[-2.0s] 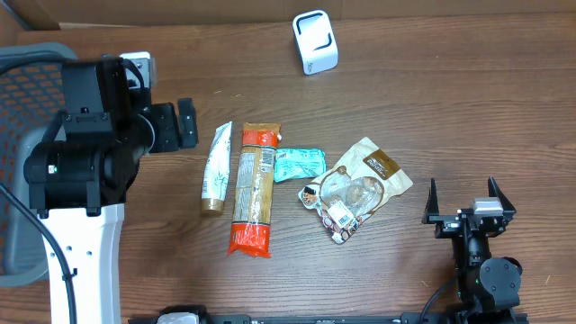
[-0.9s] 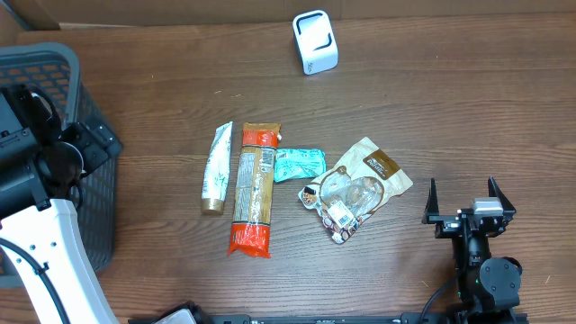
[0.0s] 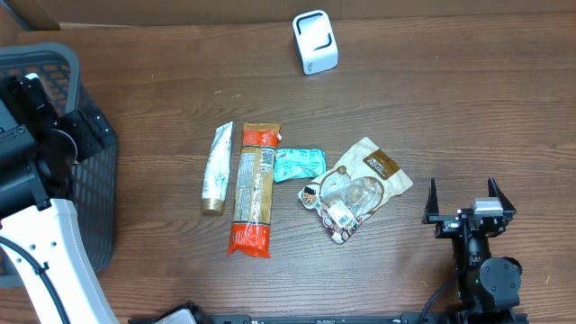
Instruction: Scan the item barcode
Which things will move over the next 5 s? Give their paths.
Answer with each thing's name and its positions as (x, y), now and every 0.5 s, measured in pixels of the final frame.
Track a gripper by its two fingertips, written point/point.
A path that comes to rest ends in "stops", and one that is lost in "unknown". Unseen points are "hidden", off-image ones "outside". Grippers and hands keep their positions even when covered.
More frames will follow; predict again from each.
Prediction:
beige and brown snack pouch: (357, 188) (357, 188) (357, 188) (357, 188) (357, 188) (357, 188) (357, 188) (357, 188) (357, 188) (380, 177) (394, 166)
right gripper: (433, 178)/(491, 177) (433, 178)/(491, 177) (433, 178)/(491, 177) (418, 182)/(474, 169) (385, 188)/(427, 164) (354, 187)/(380, 165) (301, 187)/(311, 180) (267, 196)/(277, 188) (272, 225)/(273, 206) (316, 220)/(317, 198) (352, 204)/(350, 182)

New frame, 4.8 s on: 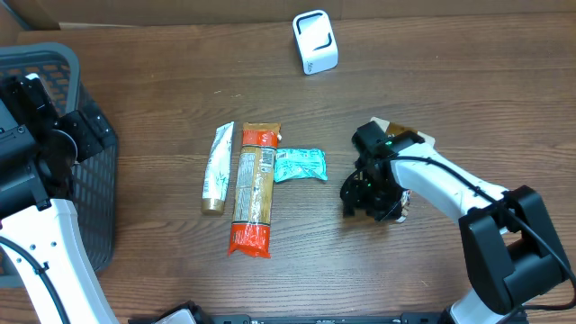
beige and brown snack pouch: (394, 168) (393, 163) (392, 159) (395, 161) (405, 157) (420, 139) (422, 139) (390, 126) (379, 130) (368, 134) (347, 145)
right gripper: (346, 215)/(343, 193) (362, 188)/(361, 166) (353, 172)/(352, 153) (339, 180)/(337, 162) (380, 177)/(377, 162) (427, 148)/(423, 143) (447, 153)/(431, 135) (399, 124)/(393, 118) (388, 129)/(383, 123) (377, 133)/(373, 129) (354, 146)/(351, 143)

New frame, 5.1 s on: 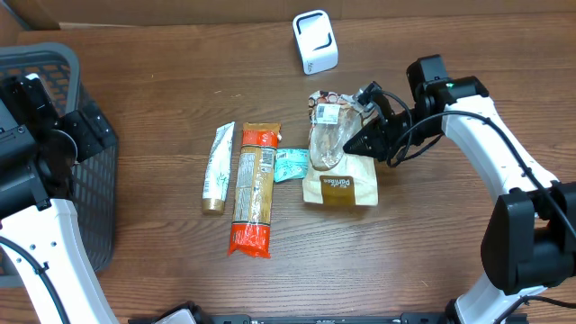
beige and brown snack pouch: (340, 149) (336, 146) (340, 89) hidden (344, 30) (344, 35) (349, 37) (383, 14) (427, 96) (453, 139) (464, 147)
right gripper: (346, 151)/(343, 148) (342, 148)/(339, 145) (347, 95)/(345, 92) (349, 33)/(351, 29) (344, 31)/(349, 30) (344, 38)/(349, 37) (349, 39)/(354, 38) (380, 31)/(383, 27) (436, 101)/(435, 96) (464, 140)/(461, 136) (478, 150)/(471, 142)

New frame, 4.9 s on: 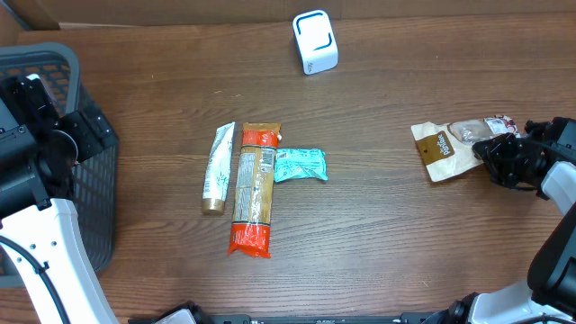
teal wipes packet: (300, 165) (300, 165) (300, 165) (300, 165) (300, 165) (298, 167) (323, 154) (334, 139) (336, 129) hidden (333, 21)
right gripper: (475, 151)/(472, 146) (489, 145)/(471, 128) (447, 131)/(421, 109) (326, 160)/(314, 150) (310, 165)/(300, 156) (307, 166)/(302, 161) (334, 153)/(331, 149) (345, 139)/(343, 135) (347, 129)/(345, 125) (338, 45)/(340, 42) (332, 12)/(336, 10)

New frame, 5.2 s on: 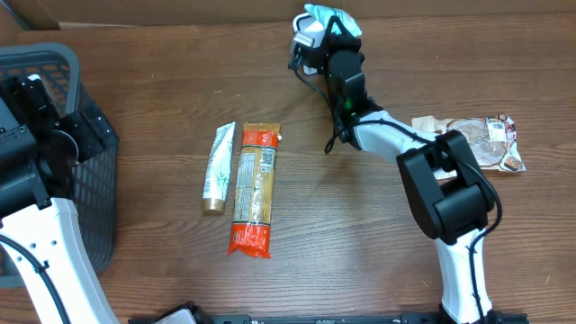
teal wipes packet: (333, 21) (330, 38) (332, 38) (349, 13) (401, 70) (450, 127) (429, 173) (422, 186) stops
right gripper: (331, 17)/(336, 16) (327, 32)/(331, 31) (328, 32)/(332, 31) (351, 12)/(356, 11) (409, 86)/(412, 77) (453, 142)/(453, 131) (463, 179)/(448, 152) (397, 158)/(382, 134) (313, 148)/(303, 133) (259, 176)/(253, 165) (255, 195)/(252, 180)

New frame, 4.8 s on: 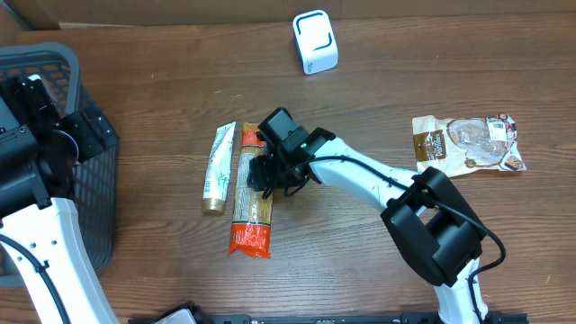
spaghetti pack with orange ends: (255, 190) (261, 190) (261, 185) (269, 179) (304, 174) (303, 182) (298, 186) (303, 184) (303, 184) (308, 176) (320, 157)
right gripper: (254, 191)/(248, 178) (257, 202)/(257, 183) (260, 196)/(263, 181) (272, 188)/(276, 176) (300, 185)/(310, 175) (292, 195)/(311, 184) (288, 197)/(302, 182) (298, 193)/(299, 171) (302, 206)/(300, 180) (309, 206)/(308, 183) (319, 185)/(331, 173)

